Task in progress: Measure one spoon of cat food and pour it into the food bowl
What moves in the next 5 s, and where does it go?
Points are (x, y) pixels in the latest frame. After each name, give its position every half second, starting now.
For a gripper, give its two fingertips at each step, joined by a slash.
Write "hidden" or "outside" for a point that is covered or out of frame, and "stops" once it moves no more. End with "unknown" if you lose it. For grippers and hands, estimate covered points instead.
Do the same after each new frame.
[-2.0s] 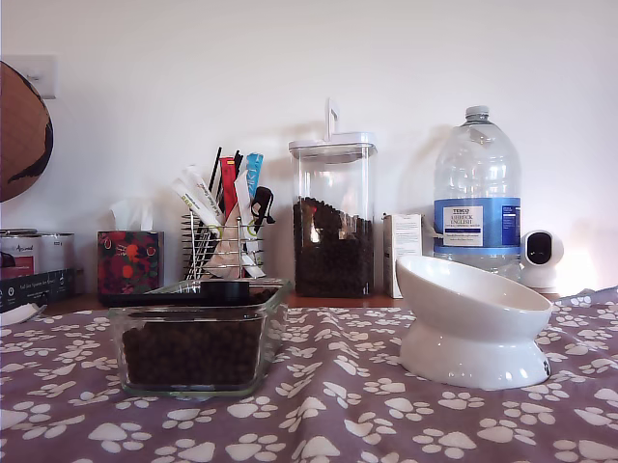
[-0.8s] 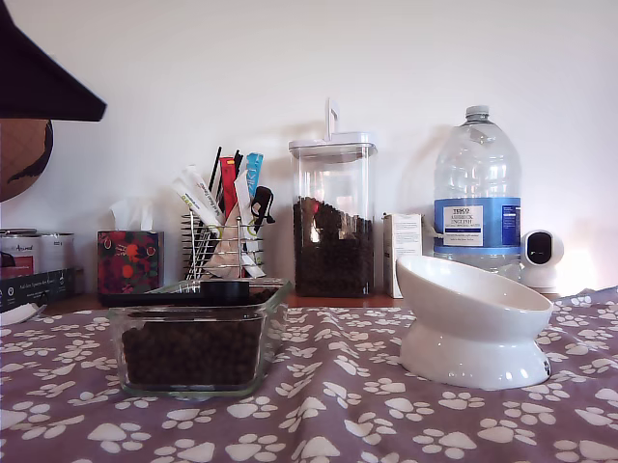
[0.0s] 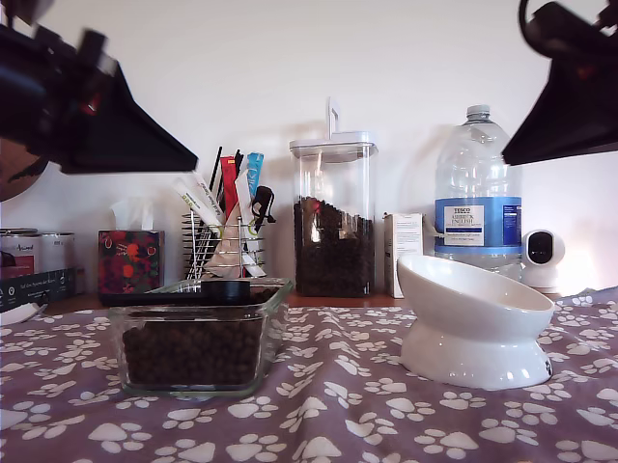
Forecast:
black measuring spoon: (185, 297) (185, 297) (185, 297) (185, 297) (185, 297) (186, 297) (187, 297) (182, 256) (175, 243) (181, 257) (187, 271)
left gripper: (195, 165)/(192, 161) (200, 243)/(202, 239) (199, 266)/(203, 261) (197, 285)/(201, 279) (195, 303)/(200, 296) (192, 303)/(195, 297) (188, 303)/(189, 298) (180, 260)/(182, 256) (159, 244)/(164, 237) (170, 258)/(175, 251) (180, 272)/(186, 265)
right gripper: (507, 162)/(503, 155) (476, 178)/(472, 172) (475, 178)/(471, 171) (474, 177)/(470, 170) (472, 176)/(468, 169) (472, 176)/(468, 169) (472, 176)/(468, 170) (471, 176)/(467, 170) (468, 176)/(464, 169) (464, 174)/(460, 167) (460, 173)/(456, 165)

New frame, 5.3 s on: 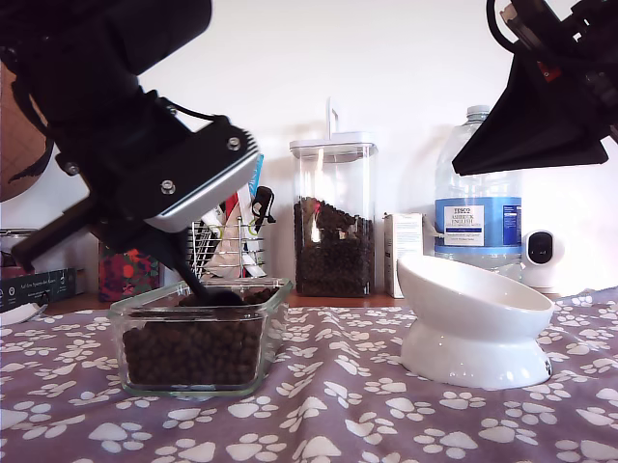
black measuring spoon: (191, 280) (193, 284) (194, 289) (193, 293) (185, 299) (182, 304) (183, 304) (178, 299) (173, 287) (179, 270) (197, 239)
left gripper: (186, 280)/(192, 274) (188, 285)/(194, 279) (189, 290)/(196, 284) (189, 296)/(196, 290) (182, 303)/(188, 298) (180, 308)/(184, 303) (179, 307)/(182, 302) (170, 300)/(173, 295) (162, 285)/(165, 281) (168, 269)/(171, 265) (188, 239)/(191, 235)
right gripper: (458, 172)/(454, 164) (458, 173)/(454, 166) (459, 175)/(455, 167) (460, 177)/(455, 169) (461, 180)/(457, 173) (463, 183)/(458, 176) (463, 185)/(459, 177) (464, 187)/(460, 179) (464, 188)/(461, 180) (464, 188)/(461, 180) (478, 182)/(474, 174)

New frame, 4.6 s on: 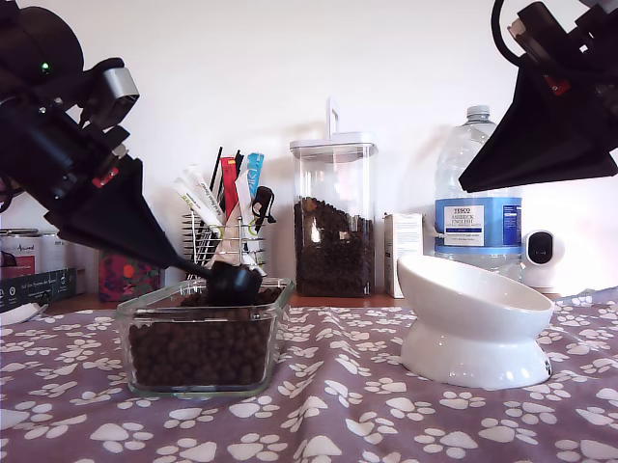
black measuring spoon: (182, 264) (208, 229) (246, 194) (310, 146) (348, 106) (363, 116) (373, 146) (387, 171) (402, 189) (401, 209) (403, 225)
left gripper: (172, 263)/(175, 259) (199, 229)/(202, 225) (238, 195)/(241, 190) (303, 148)/(306, 143) (343, 109)/(346, 104) (359, 119)/(362, 114) (368, 148)/(371, 143) (381, 172)/(384, 168) (393, 190)/(397, 185) (389, 210)/(394, 204) (391, 224)/(396, 217)
right gripper: (464, 188)/(461, 180) (490, 176)/(486, 168) (527, 158)/(522, 150) outside outside outside outside (603, 171)/(597, 164) (589, 205)/(583, 197) stops

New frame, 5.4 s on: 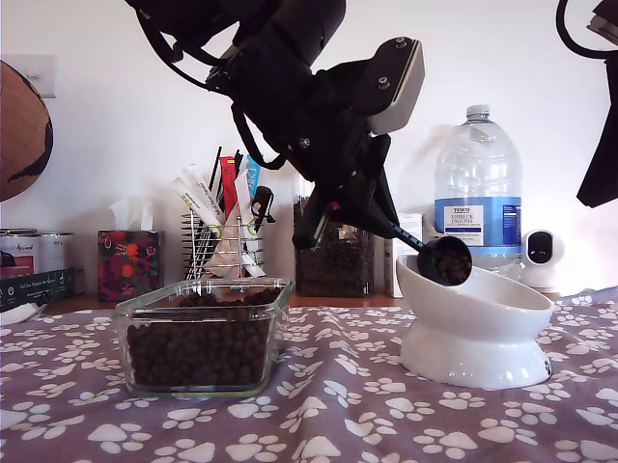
black measuring spoon: (405, 235) (404, 239) (414, 233) (420, 220) (425, 203) (430, 196) (409, 195) (399, 204) (353, 175) (303, 139) (257, 139)
left gripper: (392, 234)/(398, 227) (390, 234)/(397, 227) (403, 229)/(410, 221) (412, 218)/(419, 210) (417, 202)/(424, 194) (423, 195)/(430, 188) (404, 196)/(412, 189) (393, 207)/(399, 200) (347, 177)/(354, 172) (296, 141)/(305, 136) (253, 142)/(261, 138)

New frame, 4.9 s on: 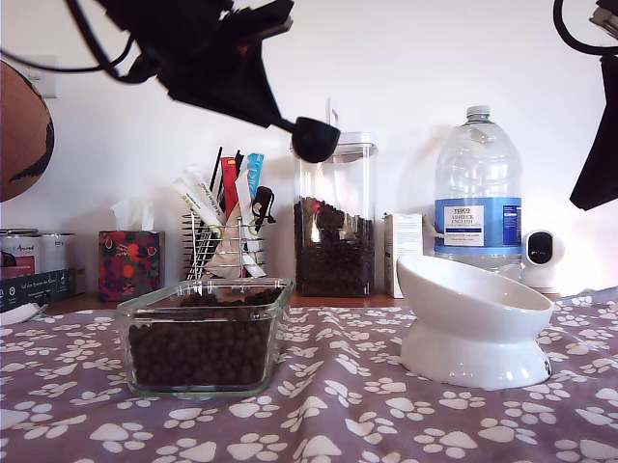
black measuring spoon: (273, 120) (190, 215) (165, 250) (182, 262) (180, 283) (173, 295) (169, 300) (165, 305) stops
left gripper: (268, 123)/(277, 119) (190, 218)/(195, 213) (165, 254)/(170, 249) (182, 266)/(188, 262) (180, 287)/(188, 282) (160, 259)/(168, 254) (133, 197)/(138, 192) (106, 136)/(109, 130) outside outside outside
right gripper: (577, 207)/(571, 200) (576, 206)/(569, 198) (573, 203)/(566, 195) (571, 202)/(565, 194) (571, 202)/(565, 194) (573, 179)/(568, 171) (578, 141)/(573, 134) (582, 103)/(578, 96) outside outside outside

